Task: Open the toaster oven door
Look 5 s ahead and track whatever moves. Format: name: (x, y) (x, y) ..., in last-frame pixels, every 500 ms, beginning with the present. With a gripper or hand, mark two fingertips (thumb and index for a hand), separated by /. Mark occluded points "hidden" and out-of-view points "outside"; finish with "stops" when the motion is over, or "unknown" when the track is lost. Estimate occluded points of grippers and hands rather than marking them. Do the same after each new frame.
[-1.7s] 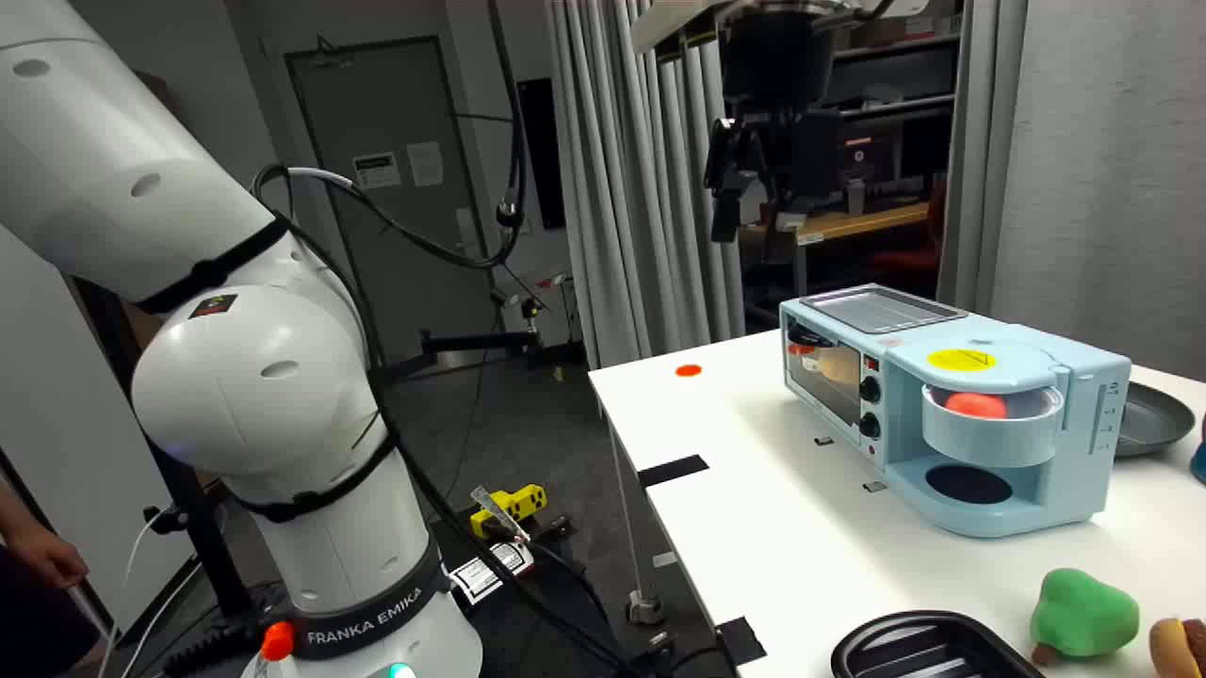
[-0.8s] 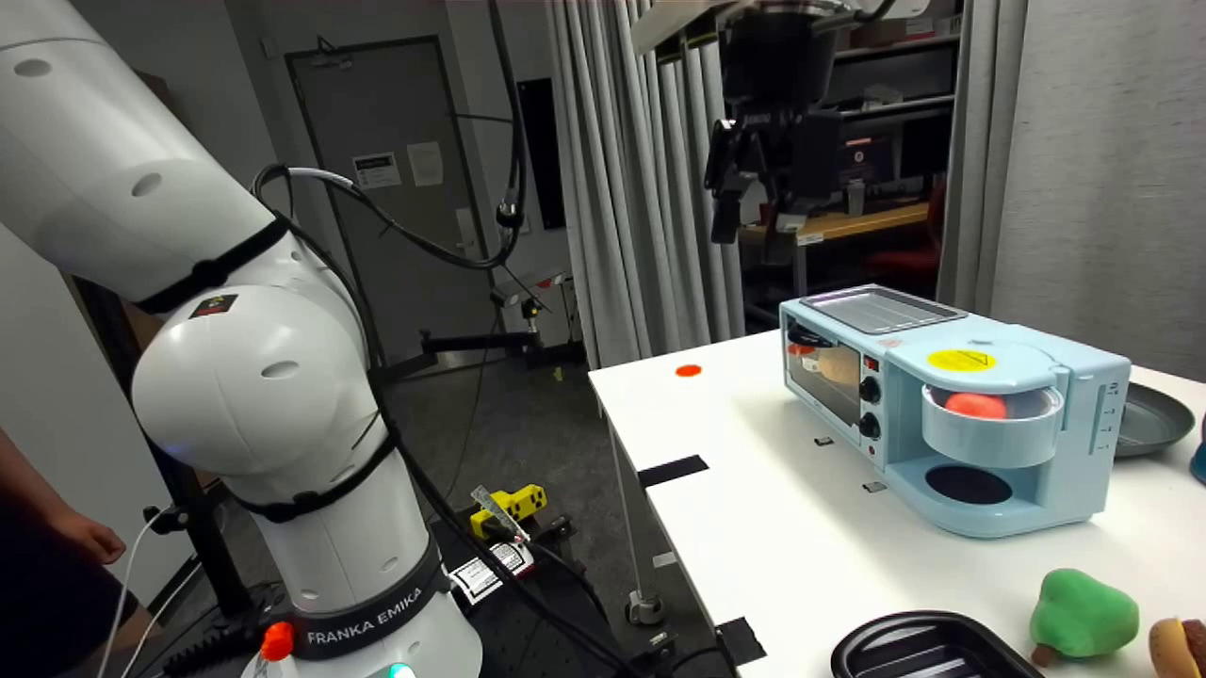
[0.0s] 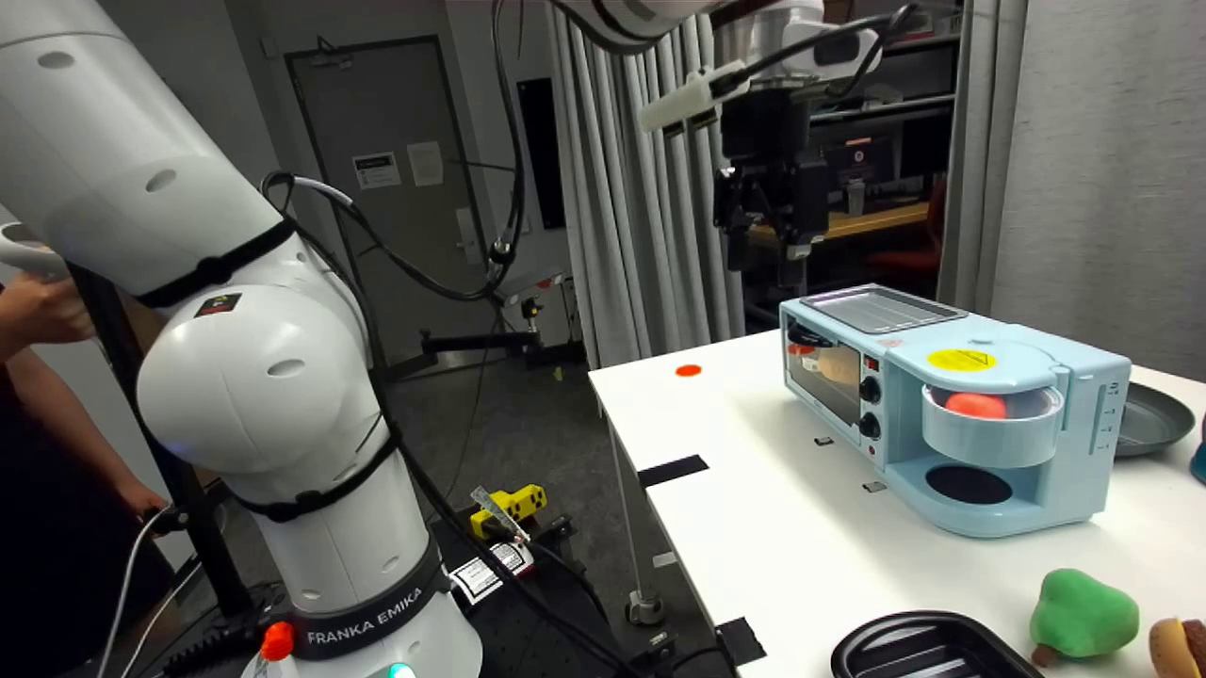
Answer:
human hand on the left: (68, 281)/(92, 316) (137, 281)/(165, 308) (95, 245)/(123, 278) (45, 206)/(73, 247) (113, 241)/(138, 239) (155, 250)/(182, 269) (182, 267)/(205, 290) (189, 286)/(211, 308) (192, 304)/(214, 324) (187, 323)/(211, 341) (183, 340)/(207, 358)
human hand on the right: (162, 514)/(177, 520) (167, 509)/(184, 516) (185, 499)/(200, 509) (204, 488)/(217, 501) (209, 486)/(224, 503) (214, 486)/(229, 503) (220, 489)/(232, 508) (222, 491)/(233, 510) stops
gripper: (792, 284)/(743, 271) (772, 301)/(736, 286) (772, 292)/(748, 270) (774, 291)/(751, 269) (762, 302)/(746, 276) (756, 318)/(757, 288) (767, 322)/(779, 292) (776, 337)/(797, 309) (773, 347)/(799, 321) (778, 355)/(805, 330) (764, 357)/(795, 336)

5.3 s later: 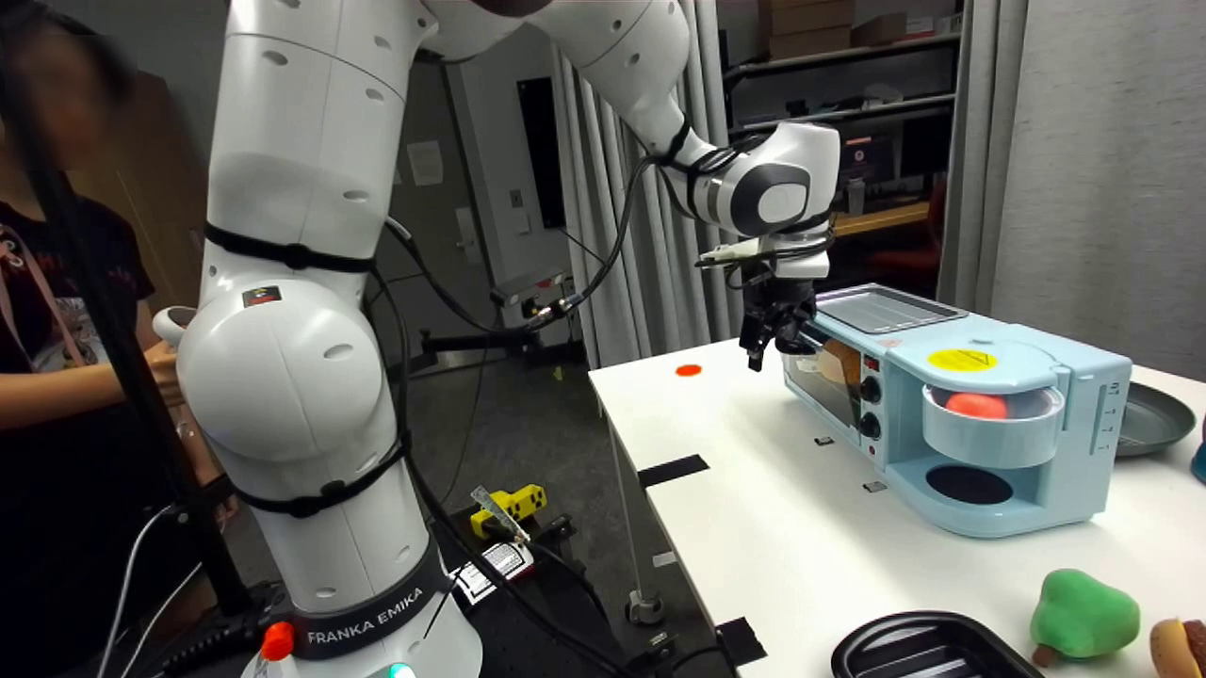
glass toaster oven door: (816, 375) (818, 373) (820, 373) (820, 373) (818, 373) (811, 385) (804, 394) (797, 403) (791, 411) stops
human hand on the left: (181, 348)/(205, 367) (180, 354)/(204, 373) (169, 360)/(194, 378) (148, 367)/(175, 382) (89, 384)/(126, 401) (82, 384)/(126, 410) (118, 389)/(158, 414) (158, 395)/(191, 417) (193, 399)/(222, 420) (201, 402)/(229, 425) (204, 408)/(233, 430)
gripper: (757, 369)/(789, 351) (766, 365)/(799, 349) (765, 364)/(799, 348) (762, 365)/(794, 348) (760, 368)/(792, 348) (741, 379)/(774, 360) (697, 430)/(732, 416) (701, 434)/(734, 422) (705, 420)/(735, 411) stops

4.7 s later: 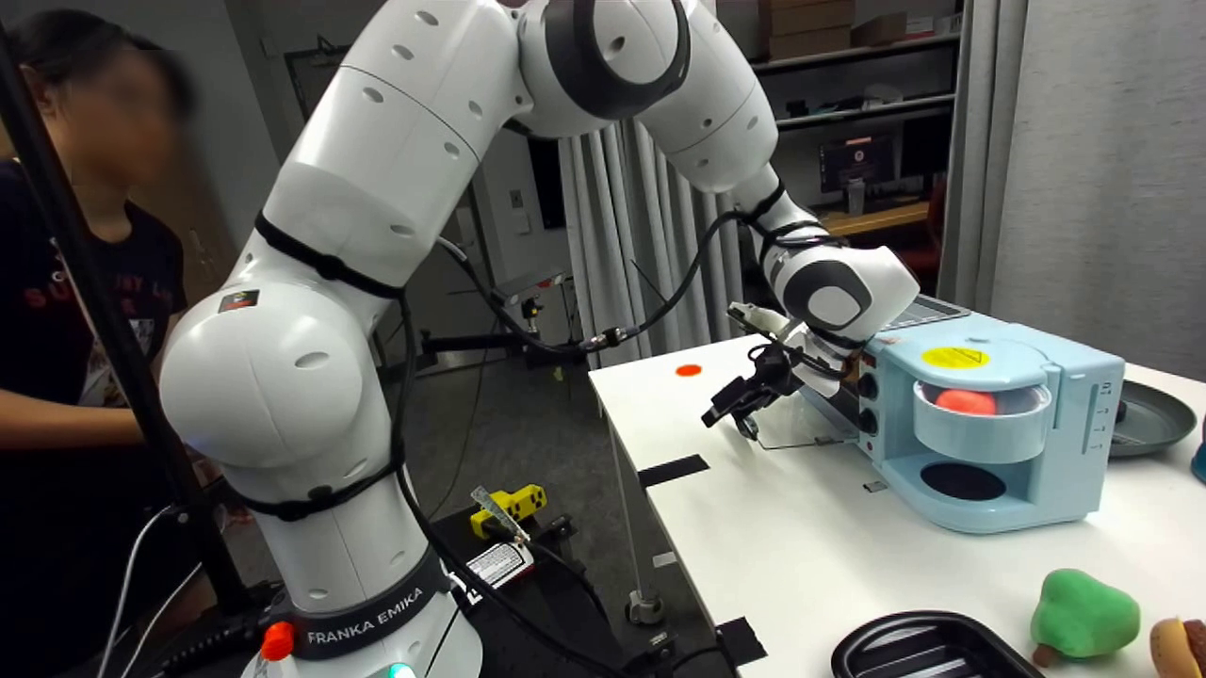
human hand on the left: (204, 405)/(232, 428) (205, 410)/(234, 433) (194, 406)/(222, 429) (167, 374)/(195, 392) (118, 354)/(145, 379) (80, 319)/(101, 354) (49, 275)/(61, 320) outside outside outside outside
human hand on the right: (230, 503)/(247, 522) (230, 503)/(247, 522) (230, 503)/(247, 522) (230, 503)/(247, 520) (229, 501)/(244, 518) (224, 499)/(239, 517) (219, 496)/(232, 515) (199, 501)/(213, 515) (168, 510)/(186, 517) (131, 536)/(139, 545) (90, 573)/(79, 591)
gripper: (707, 425)/(734, 421) (711, 410)/(741, 406) (720, 410)/(751, 405) (738, 425)/(768, 415) (763, 420)/(793, 401) (760, 422)/(793, 401) (746, 411)/(778, 386) (733, 392)/(761, 362) (726, 368)/(749, 331) stops

